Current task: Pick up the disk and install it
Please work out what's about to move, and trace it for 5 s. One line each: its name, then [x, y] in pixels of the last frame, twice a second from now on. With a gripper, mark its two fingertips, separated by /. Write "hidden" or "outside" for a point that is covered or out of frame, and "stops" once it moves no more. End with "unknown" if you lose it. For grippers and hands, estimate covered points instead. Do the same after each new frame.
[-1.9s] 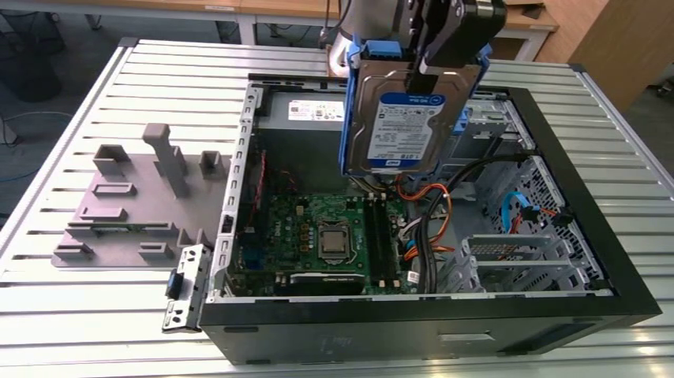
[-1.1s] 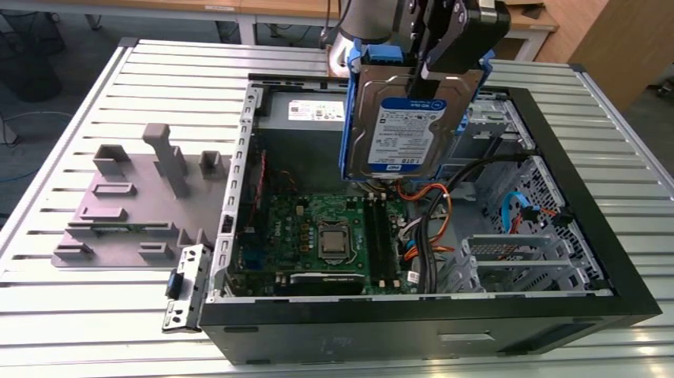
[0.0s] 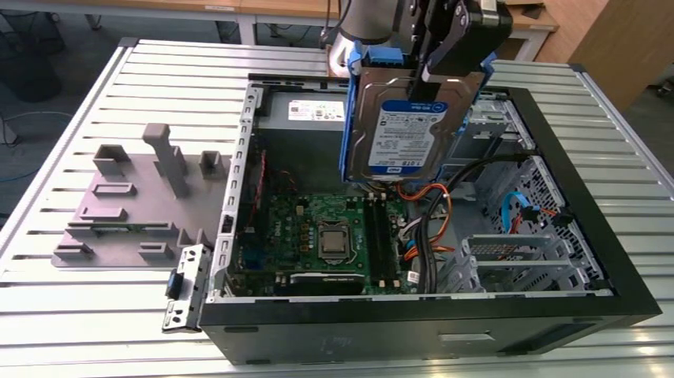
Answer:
hard drive in blue caddy: [410, 121] [411, 127] [413, 134] [414, 140] [416, 146] [418, 154] [419, 162] [421, 169] [424, 175] [426, 175] [430, 175]
gripper: [405, 80]/[410, 99] [407, 86]/[411, 106] [408, 93]/[413, 113] [410, 98]/[414, 119] [411, 104]/[416, 126] [413, 112]/[418, 134] [415, 119]/[420, 142] [416, 128]/[422, 152] [418, 134]/[423, 159] [420, 134]/[425, 159] [427, 134]/[433, 159]

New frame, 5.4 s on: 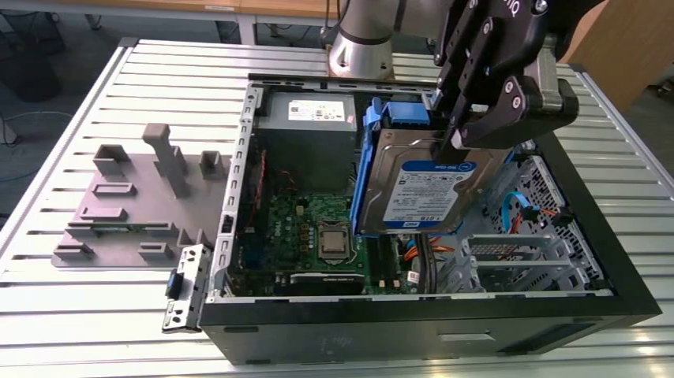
hard drive in blue caddy: [434, 175] [435, 175] [437, 175] [444, 176] [451, 176] [459, 176] [466, 177] [467, 177] [468, 178] [469, 178] [473, 183]
gripper: [427, 134]/[434, 159] [428, 134]/[434, 159] [431, 135]/[437, 159] [438, 135]/[445, 159] [446, 135]/[453, 159] [454, 135]/[462, 159] [463, 135]/[471, 160] [464, 135]/[472, 160] [464, 135]/[472, 160] [465, 136]/[473, 161] [466, 142]/[475, 167]

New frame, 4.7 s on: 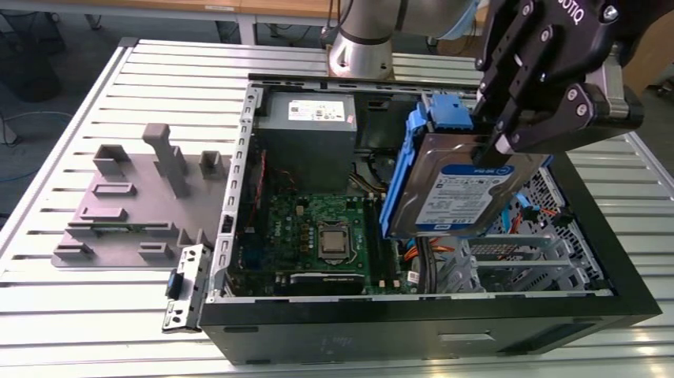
hard drive in blue caddy: [470, 178] [474, 184] [478, 188] [497, 189] [515, 189] [528, 193] [539, 198] [548, 202] [558, 205] [566, 206] [572, 207]
gripper: [465, 138]/[473, 163] [467, 144]/[475, 169] [473, 146]/[482, 171] [492, 147]/[502, 172] [513, 148]/[524, 174] [526, 153]/[537, 178] [537, 159]/[549, 184] [548, 163]/[561, 189] [559, 165]/[573, 191] [570, 167]/[584, 193] [578, 168]/[592, 194]

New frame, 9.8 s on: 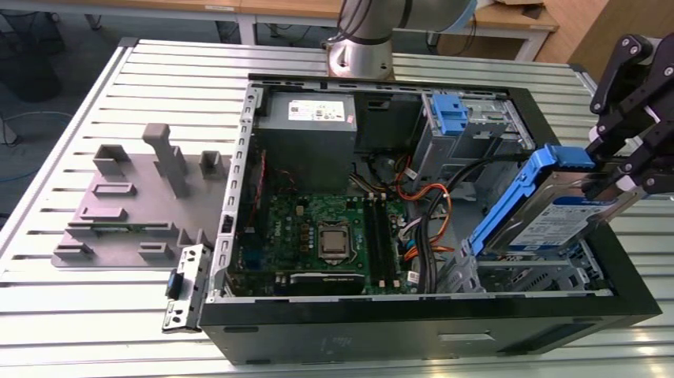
hard drive in blue caddy: [569, 206] [568, 206] [566, 208] [563, 211] [560, 215] [557, 218] [553, 221] [550, 224] [546, 228] [542, 232] [538, 236]
gripper: [573, 171]/[585, 195] [572, 171]/[585, 195] [570, 173]/[582, 197] [566, 178]/[577, 202] [560, 184]/[571, 208] [559, 185]/[570, 209] [557, 187]/[568, 211] [552, 193]/[562, 216] [547, 199]/[556, 222] [542, 204]/[551, 227] [537, 209]/[546, 232]

